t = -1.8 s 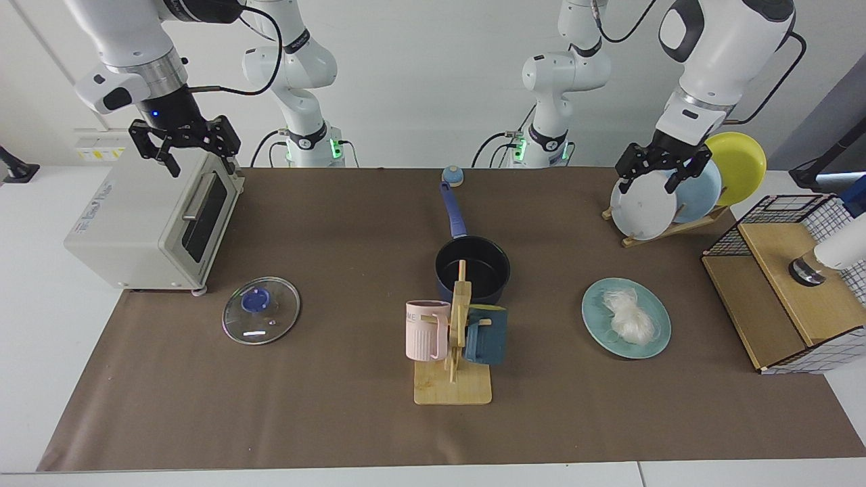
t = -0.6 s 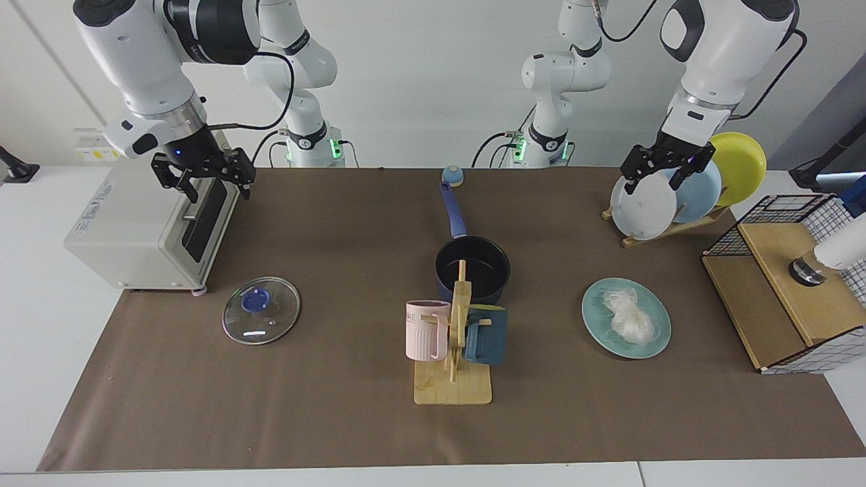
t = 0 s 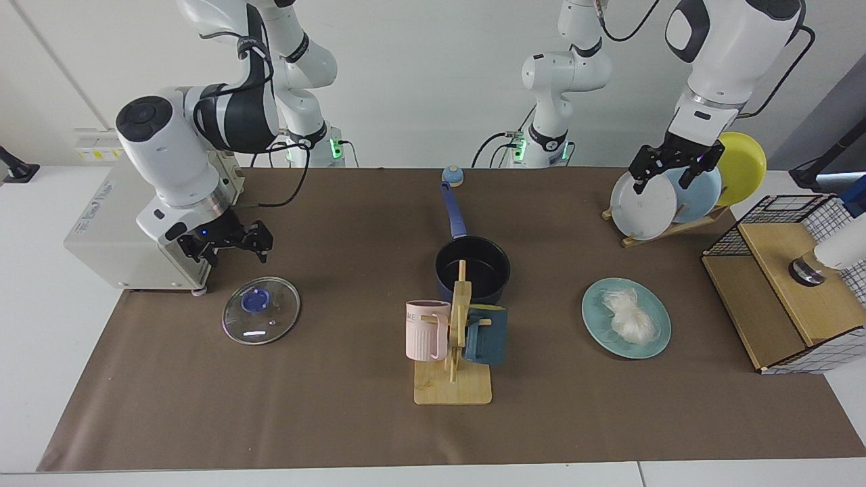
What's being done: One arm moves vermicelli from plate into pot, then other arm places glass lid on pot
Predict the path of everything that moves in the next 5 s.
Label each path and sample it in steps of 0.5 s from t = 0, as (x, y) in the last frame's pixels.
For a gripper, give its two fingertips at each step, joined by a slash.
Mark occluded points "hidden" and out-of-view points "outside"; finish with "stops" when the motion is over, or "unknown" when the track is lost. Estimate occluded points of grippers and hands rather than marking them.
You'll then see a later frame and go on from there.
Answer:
glass lid with blue knob: (261, 310) (261, 310) (261, 310) (261, 310) (261, 310) (259, 307) (252, 303) (244, 291) (238, 253) (235, 220) (240, 205)
white vermicelli bundle: (629, 315) (629, 315) (629, 315) (629, 315) (629, 315) (629, 315) (629, 316) (630, 317) (630, 317) (630, 302) (594, 270)
robot's left gripper: (640, 191)/(682, 186) (635, 191)/(677, 187) (633, 191)/(675, 187) (632, 191)/(675, 187) (632, 191)/(675, 187) (641, 222)/(682, 217) (632, 288)/(668, 283) (619, 320)/(649, 311) (613, 325)/(639, 315) (622, 315)/(635, 309) (590, 276)/(604, 270)
robot's right gripper: (218, 264)/(264, 260) (233, 289)/(275, 285) (239, 303)/(280, 298) (240, 309)/(280, 303) (241, 309)/(279, 303) (249, 309)/(271, 305) (248, 311)/(267, 308) (234, 291)/(255, 288) (231, 255)/(253, 251) (224, 212)/(247, 209) (232, 207)/(254, 203)

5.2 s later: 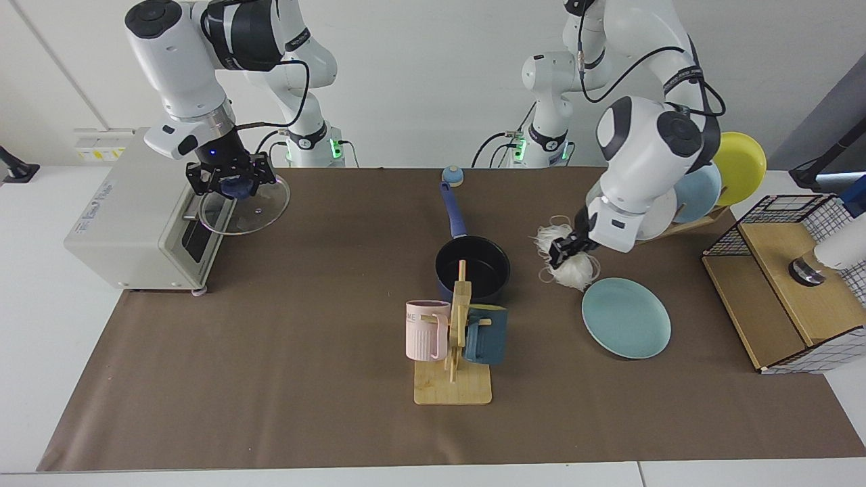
glass lid with blue knob: (244, 203) (252, 200) (252, 200) (257, 208) (285, 235) (345, 245) (409, 239) (450, 252) (469, 261) stops
white vermicelli bundle: (567, 257) (491, 250) (474, 261) (475, 271) stops
robot's left gripper: (554, 266)/(568, 260) (475, 252)/(490, 249) (456, 259)/(471, 256) (459, 270)/(474, 267) (476, 266)/(509, 258) (562, 238)/(600, 229) (648, 211)/(689, 206) (615, 211)/(658, 211) stops
robot's right gripper: (236, 203)/(257, 199) (244, 200)/(265, 197) (244, 201)/(265, 197) (246, 204)/(267, 200) (273, 240)/(293, 237) (338, 244)/(357, 242) (404, 236)/(422, 236) (441, 251)/(460, 252) (462, 257)/(480, 259) stops

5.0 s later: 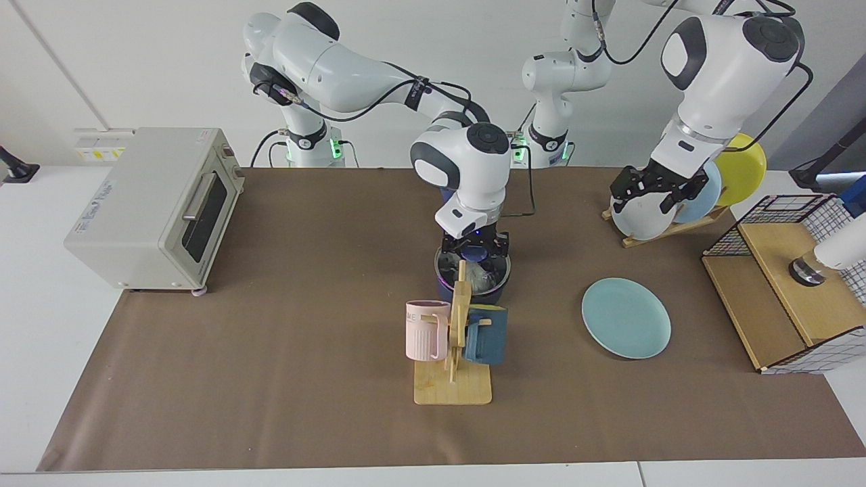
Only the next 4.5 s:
robot's right gripper: (464, 262)/(482, 264) (465, 262)/(482, 264) (464, 262)/(481, 264) (464, 263)/(481, 264) (453, 263)/(488, 266) (460, 255)/(498, 256) (439, 245)/(482, 245) (356, 254)/(403, 253) (254, 262)/(305, 262) (184, 227)/(238, 225)

